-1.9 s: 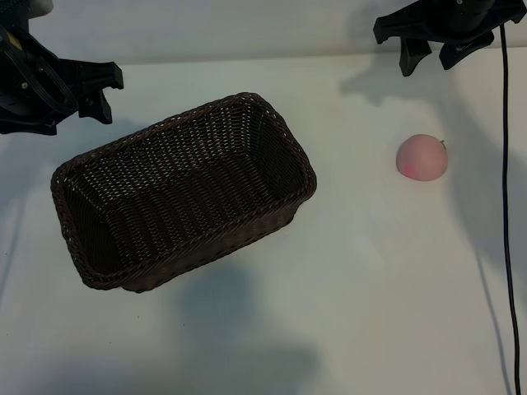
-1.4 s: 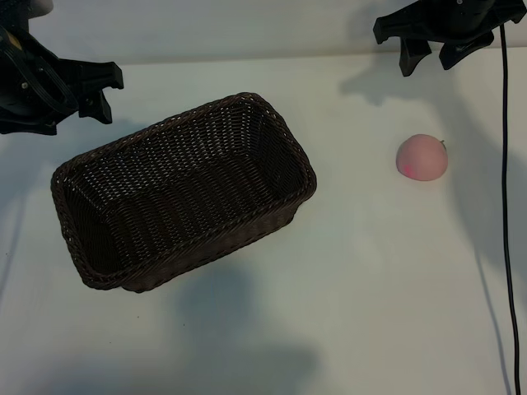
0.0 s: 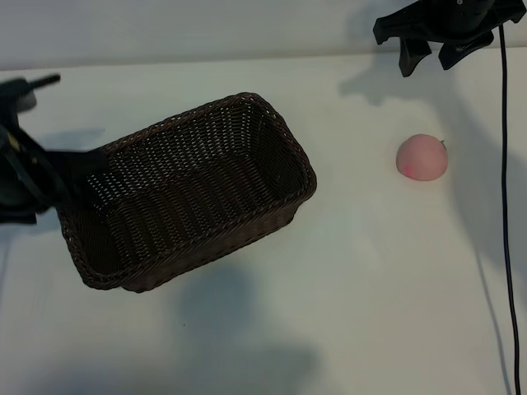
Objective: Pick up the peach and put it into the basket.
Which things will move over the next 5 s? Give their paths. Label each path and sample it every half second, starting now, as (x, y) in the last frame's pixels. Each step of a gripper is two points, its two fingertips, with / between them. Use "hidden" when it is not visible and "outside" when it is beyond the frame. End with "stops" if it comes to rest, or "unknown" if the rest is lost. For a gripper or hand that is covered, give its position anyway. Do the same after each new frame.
dark brown wicker basket: (183, 192) (183, 192) (186, 191) (195, 187) (203, 182) (205, 156) (237, 139) (260, 147) (266, 153) stops
robot's left gripper: (38, 214)/(84, 201) (64, 226)/(105, 210) (84, 237)/(122, 220) (103, 229)/(110, 226) (102, 215)/(108, 211) (102, 183)/(109, 180) (125, 140)/(132, 138) (167, 155)/(173, 154) (170, 154)/(179, 152) (147, 156)/(190, 146) (114, 94)/(160, 88)
robot's right gripper: (405, 69)/(440, 64) (405, 70)/(441, 64) (405, 70)/(440, 64) (405, 70)/(440, 64) (405, 70)/(440, 64) (406, 70)/(440, 64) (406, 70)/(440, 64) (406, 70)/(440, 64) (406, 70)/(440, 64) (406, 70)/(440, 64) (412, 54)/(447, 48)

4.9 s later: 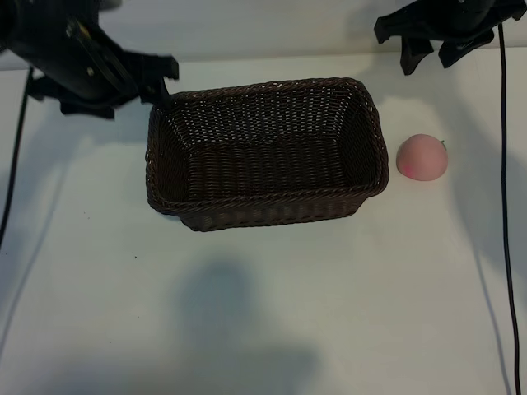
pink peach: (422, 157) (422, 157) (422, 157) (422, 158) (425, 158) (414, 135) (386, 104) (301, 130) (295, 160) (287, 172) (286, 174)
robot's left gripper: (118, 107)/(164, 101) (115, 94)/(157, 88) stops
robot's right gripper: (407, 66)/(442, 60) (425, 38)/(463, 32) (417, 121)/(450, 116) (398, 153)/(427, 150) (423, 158)/(425, 158) (443, 101)/(445, 100) (383, 94)/(386, 94) (299, 118)/(302, 117) (293, 150)/(296, 149) (284, 140)/(312, 128) (359, 114)/(390, 101)

